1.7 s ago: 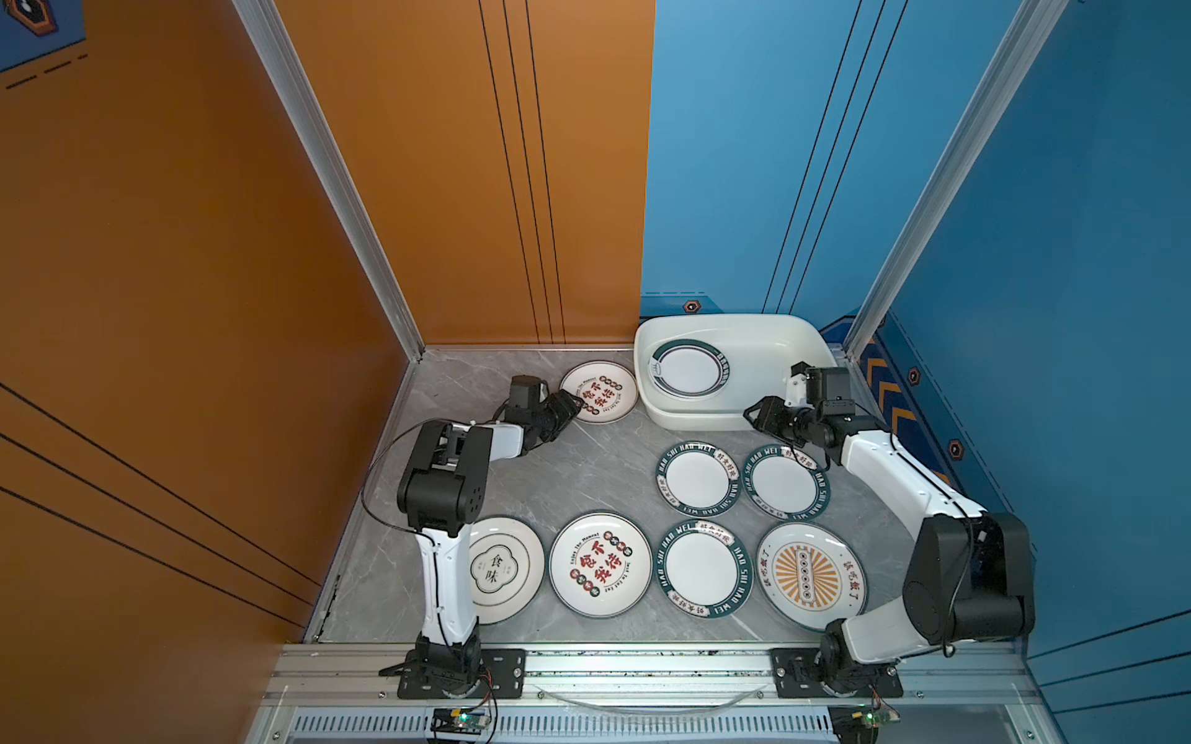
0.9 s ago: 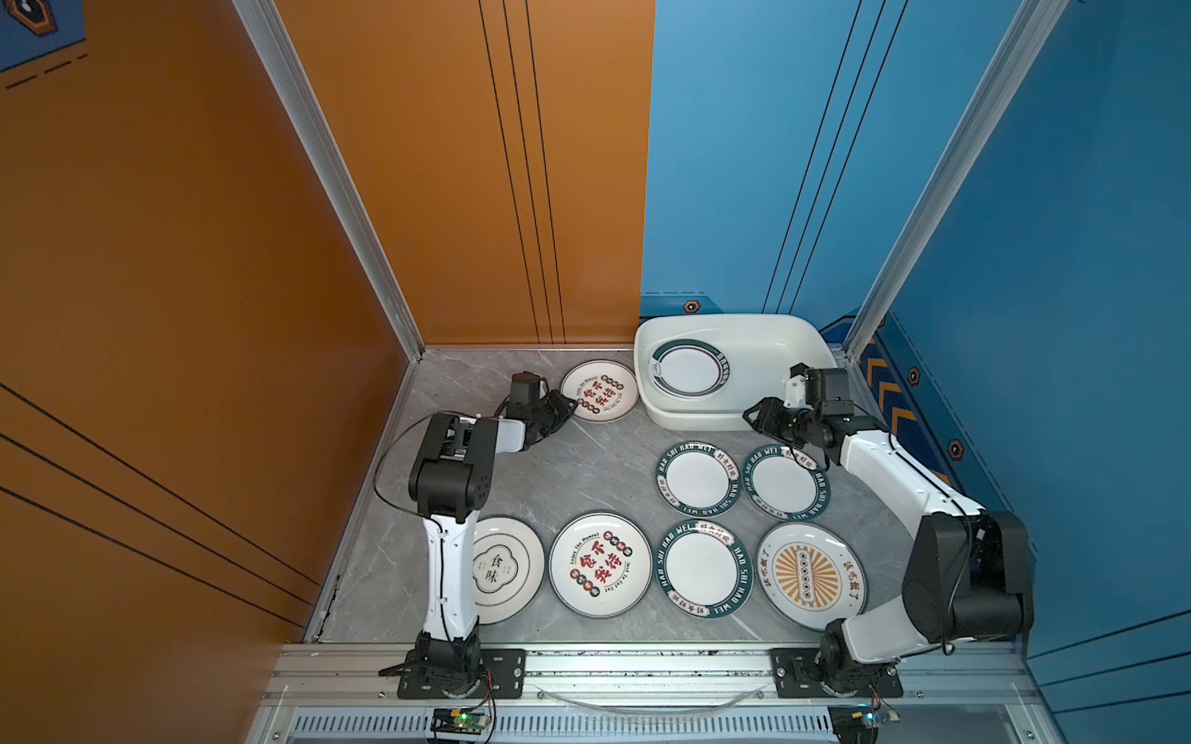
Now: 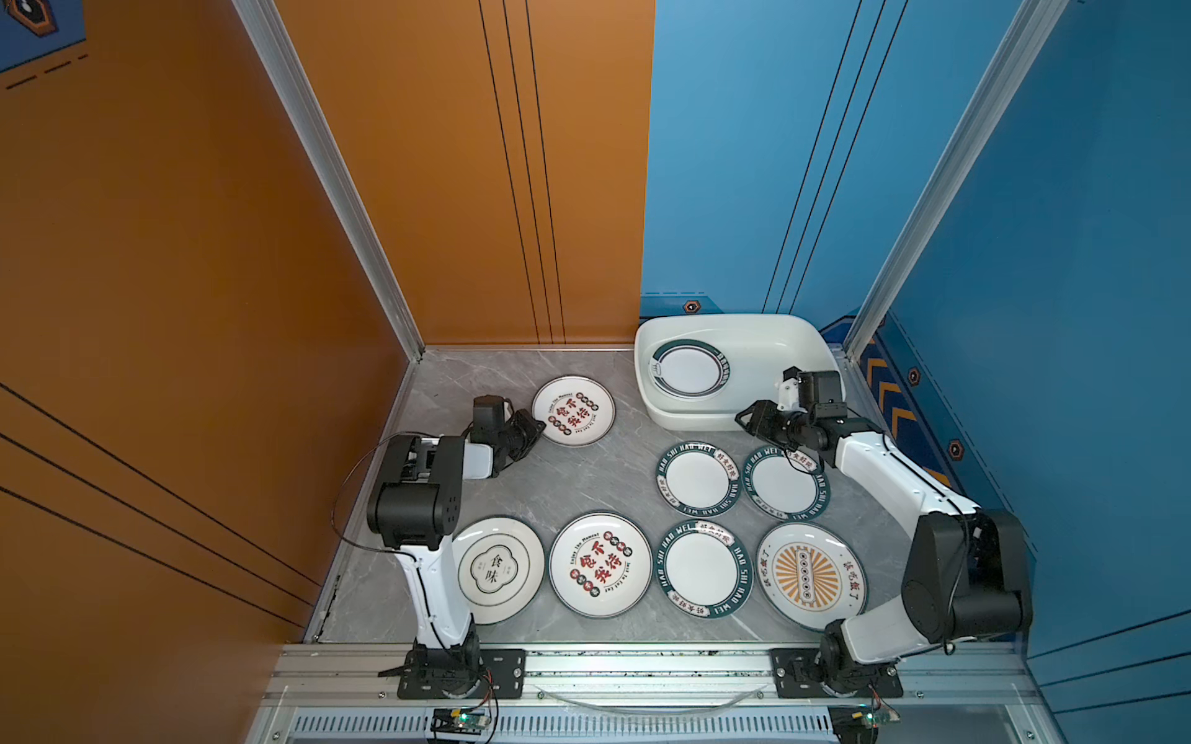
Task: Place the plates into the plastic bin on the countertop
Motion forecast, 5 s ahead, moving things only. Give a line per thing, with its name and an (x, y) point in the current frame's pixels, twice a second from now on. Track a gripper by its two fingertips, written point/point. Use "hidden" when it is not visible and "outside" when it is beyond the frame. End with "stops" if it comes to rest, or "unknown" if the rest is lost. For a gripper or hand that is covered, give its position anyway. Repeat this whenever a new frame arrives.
white plate with red characters: (573, 409) (591, 422) (609, 435) (623, 447) (631, 451) (652, 448) (690, 387) (707, 350) (707, 349) (702, 361) (696, 366)
robot's left gripper: (543, 425)/(545, 424) (544, 430)/(545, 428) (569, 446)/(570, 445) (584, 455)/(586, 454) (588, 457)/(591, 455) (571, 461)/(599, 448) (550, 459)/(582, 444) (548, 461)/(579, 446) (548, 466)/(579, 452) stops
robot's right gripper: (736, 418)/(752, 426) (689, 406)/(707, 417) (646, 419)/(662, 427) (642, 432)/(649, 436) (646, 446)/(648, 447) (671, 446)/(674, 447) (719, 377)/(721, 380) (733, 340)/(736, 343) (721, 365)/(723, 367) (722, 362)/(728, 367) (727, 371)/(737, 377)

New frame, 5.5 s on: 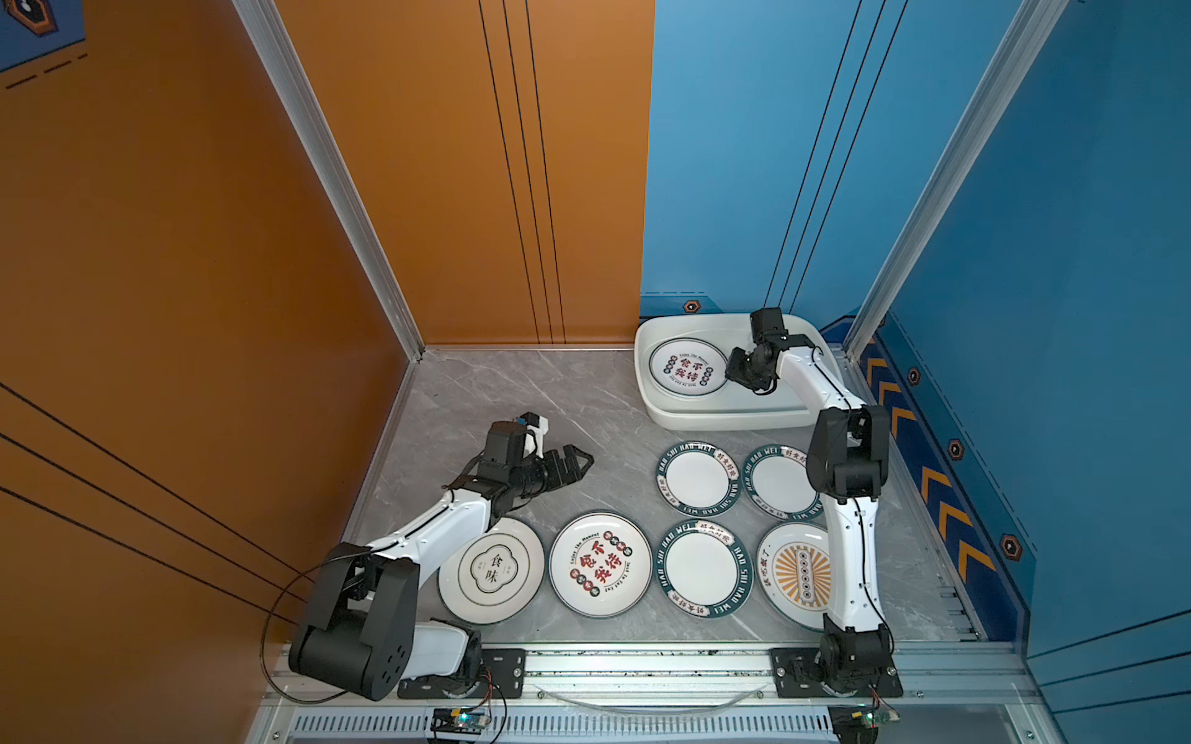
small green-rimmed plate: (698, 478) (698, 478) (698, 478) (698, 478) (698, 478) (698, 478) (699, 478) (662, 474) (614, 468) (605, 460) (621, 456)
robot's left gripper: (561, 473)/(593, 461) (603, 475)/(637, 467) (640, 478)/(669, 473) (649, 483)/(670, 478) (654, 480)/(668, 477) (658, 479)/(666, 477) (662, 474)/(664, 473) (631, 470)/(633, 469) (571, 470)/(572, 469) (562, 460)/(564, 459) (579, 452)/(581, 452)
robot's right gripper: (727, 374)/(739, 380) (739, 348)/(760, 357) (756, 408)/(778, 418) (770, 413)/(790, 425) (768, 411)/(786, 424) (765, 418)/(782, 431) (763, 427)/(781, 440) (763, 429)/(781, 441) (723, 422)/(737, 432) (674, 433)/(686, 440) (653, 445)/(666, 450)

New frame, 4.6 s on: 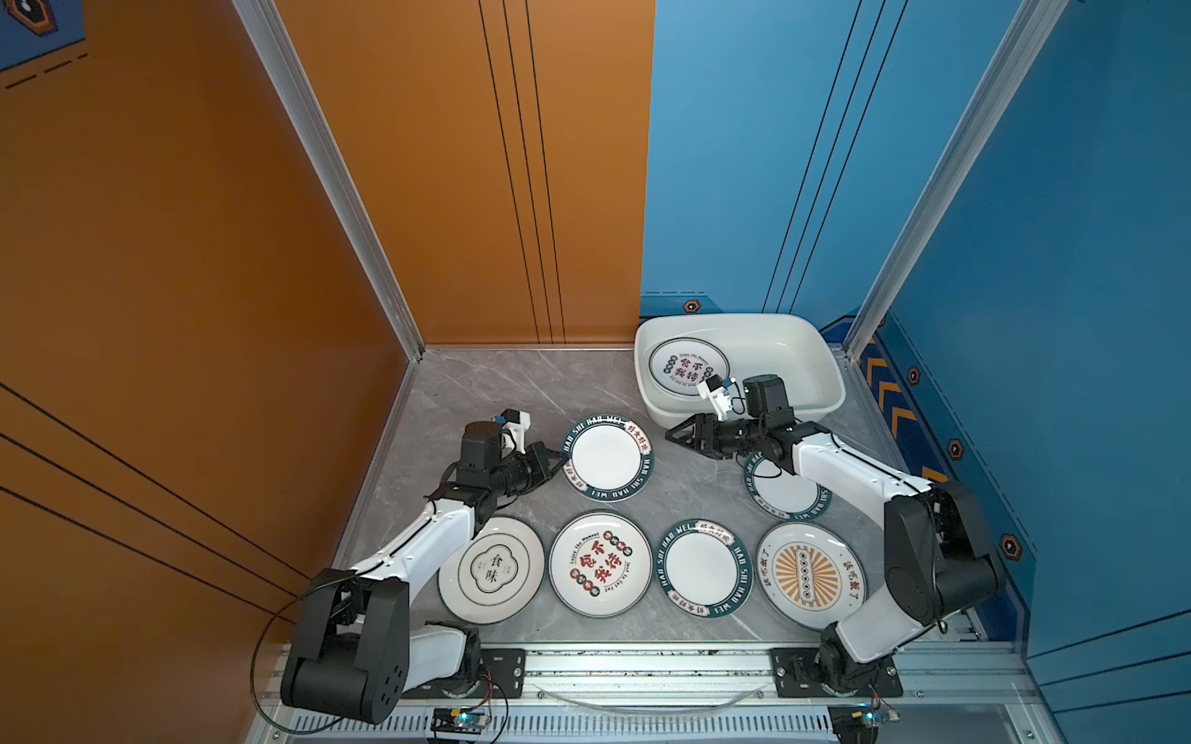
small green-rimmed plate: (607, 458) (626, 456) (639, 459) (663, 445) (710, 406) (756, 359) (776, 362) (773, 377) stops
robot's left gripper: (566, 458)/(568, 457) (586, 453)/(587, 452) (595, 456)/(597, 455) (596, 458)/(606, 454) (573, 461)/(605, 452) (564, 468)/(596, 457) (555, 471)/(586, 459) stops
robot's right gripper: (666, 436)/(679, 442) (652, 446)/(664, 450) (653, 441)/(655, 442) (665, 444)/(666, 445) (759, 378)/(761, 379) (793, 348)/(795, 350) (801, 358)/(803, 360) (797, 372)/(799, 374) (805, 378)/(809, 382) (809, 385)/(817, 392) (811, 385)/(819, 392)

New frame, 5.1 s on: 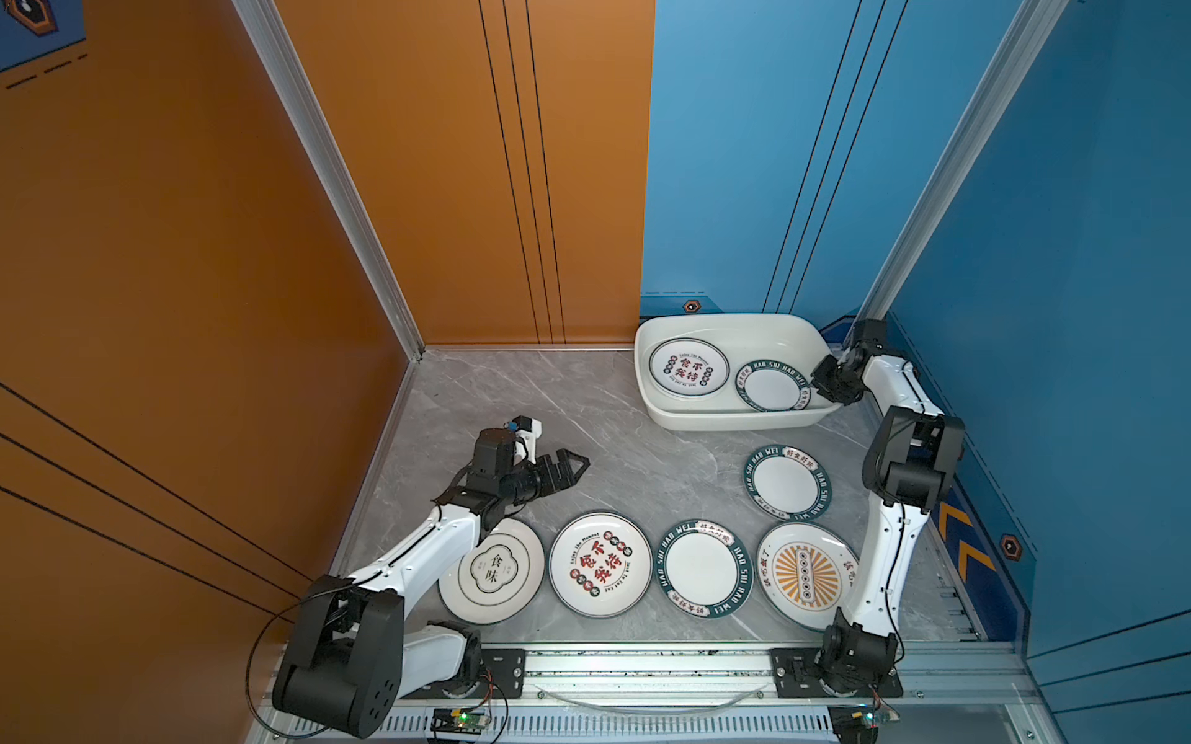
small green-rimmed plate: (785, 482) (785, 482) (785, 482) (785, 482) (786, 482) (788, 482) (789, 482) (788, 484) (766, 482) (717, 480) (662, 476)
robot's left gripper: (557, 475)/(588, 463) (590, 468)/(623, 462) (663, 468)/(699, 468) (714, 470)/(748, 470) (731, 481)/(762, 479) (744, 481)/(766, 477) (749, 479)/(762, 477) (749, 477)/(754, 477) (735, 471)/(737, 471) (677, 467)/(679, 467) (625, 473)/(626, 473)
robot's right gripper: (812, 383)/(819, 390) (792, 350)/(803, 358) (779, 419)/(793, 427) (791, 439)/(805, 447) (795, 442)/(808, 451) (795, 442)/(808, 451) (794, 446)/(806, 454) (793, 446)/(806, 455) (793, 448)/(806, 457) (790, 449)/(803, 457) (769, 448)/(781, 456)

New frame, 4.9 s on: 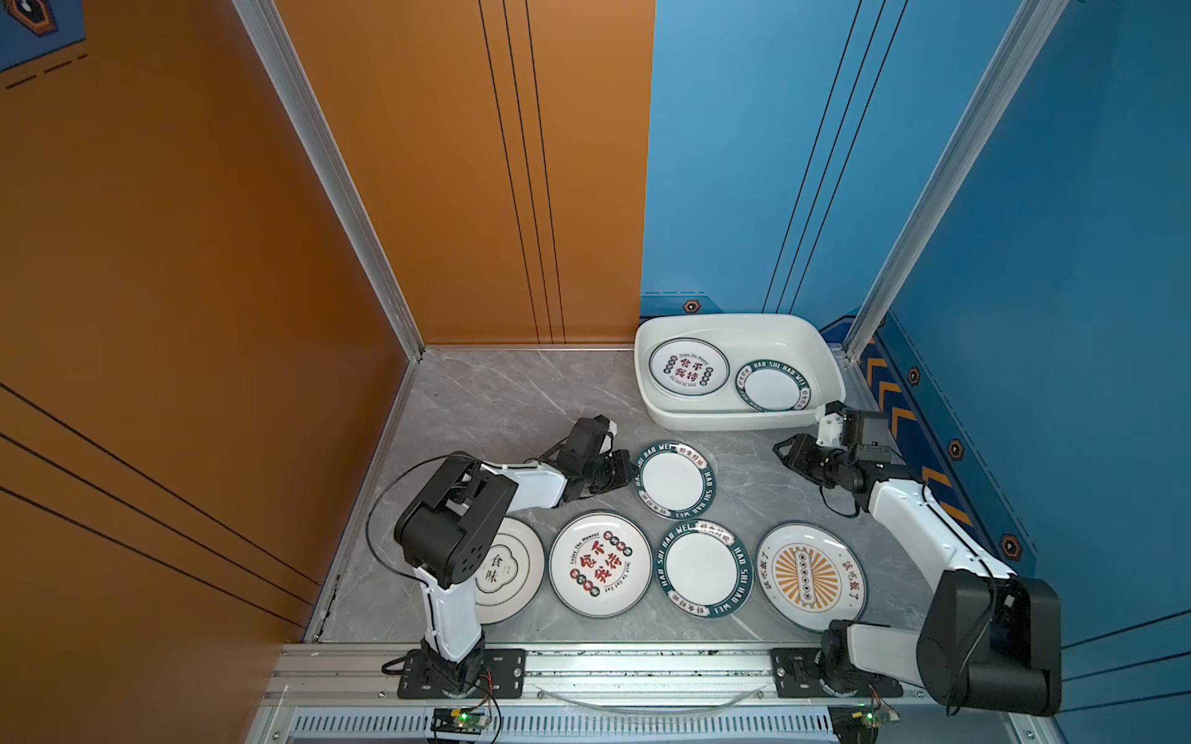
small green-rimmed plate: (674, 478) (614, 467) (590, 438) (608, 433) (634, 437) (646, 437) (652, 438) (665, 428) (699, 401) (760, 368) (773, 369)
robot's left gripper: (636, 472)/(637, 471) (578, 467)/(580, 466) (550, 443)/(551, 442) (571, 435)/(572, 434) (593, 435)/(594, 434) (605, 434)/(607, 433) (612, 431)/(614, 431) (609, 437)/(621, 431) (584, 446)/(613, 436) (563, 456)/(592, 443) (549, 463)/(578, 449)
robot's right gripper: (774, 448)/(787, 456) (739, 447)/(751, 454) (718, 439)/(732, 445) (709, 419)/(724, 430) (693, 412)/(703, 423) (672, 428)/(678, 435) (672, 435)/(674, 437) (680, 439)/(681, 440) (722, 396)/(723, 398) (784, 364)/(786, 366) (799, 369)/(801, 371)

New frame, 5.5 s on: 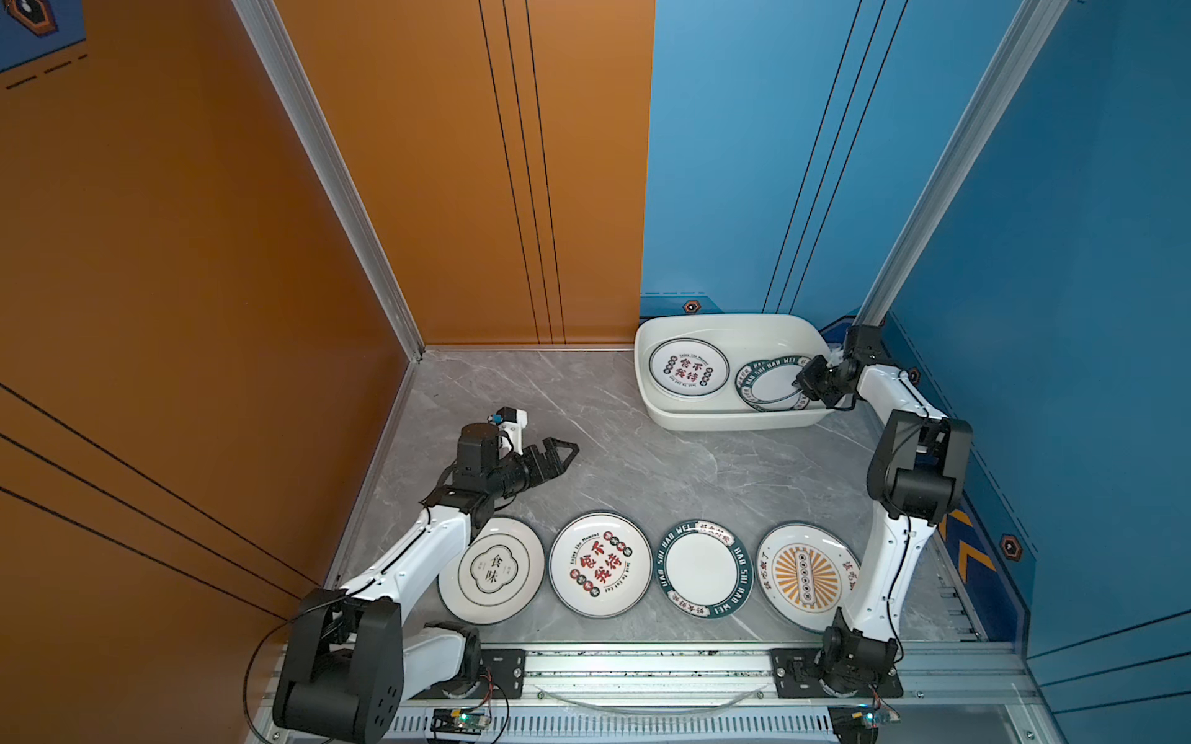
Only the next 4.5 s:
robot's left gripper: (548, 463)/(577, 448) (548, 464)/(577, 449) (548, 464)/(577, 449) (549, 464)/(577, 449) (549, 464)/(577, 450) (553, 469)/(582, 455) (623, 460)/(657, 462) (719, 481)/(750, 495) (754, 504)/(778, 517) (756, 512)/(778, 524)
robot's right gripper: (796, 383)/(797, 385) (803, 381)/(807, 386) (807, 384)/(814, 392) (808, 389)/(816, 396) (810, 390)/(819, 396) (804, 377)/(813, 383) (797, 379)/(807, 385) (828, 424)/(839, 431) (832, 445)/(843, 454) (828, 444)/(839, 452)

